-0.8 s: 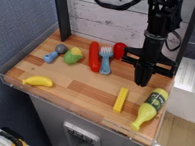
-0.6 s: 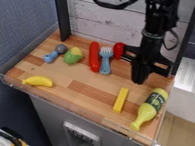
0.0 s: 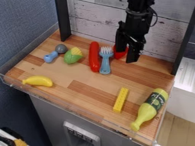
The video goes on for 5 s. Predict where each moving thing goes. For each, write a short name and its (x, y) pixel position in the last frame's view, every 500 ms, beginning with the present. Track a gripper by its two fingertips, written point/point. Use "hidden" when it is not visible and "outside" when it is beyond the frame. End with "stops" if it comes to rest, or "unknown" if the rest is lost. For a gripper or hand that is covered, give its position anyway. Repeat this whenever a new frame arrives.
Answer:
red toy strawberry: (120, 51) (120, 51) (120, 51) (120, 51) (120, 51) (120, 51) (120, 51) (123, 51) (125, 52) stops
black robot gripper: (120, 51)/(130, 62) (111, 44)/(122, 53) (104, 45)/(117, 53) (103, 47)/(114, 56) (107, 57)/(115, 67) (105, 63)/(116, 72) (107, 69)/(112, 73) (107, 66)/(112, 69) (107, 63)/(112, 65) (106, 50)/(110, 51) (92, 28)/(96, 28)

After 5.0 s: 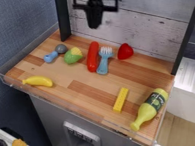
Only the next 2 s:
black robot gripper: (92, 28)/(96, 28) (75, 16)/(78, 16) (67, 22)/(70, 22) (60, 36)/(63, 37) (55, 47)/(59, 47)

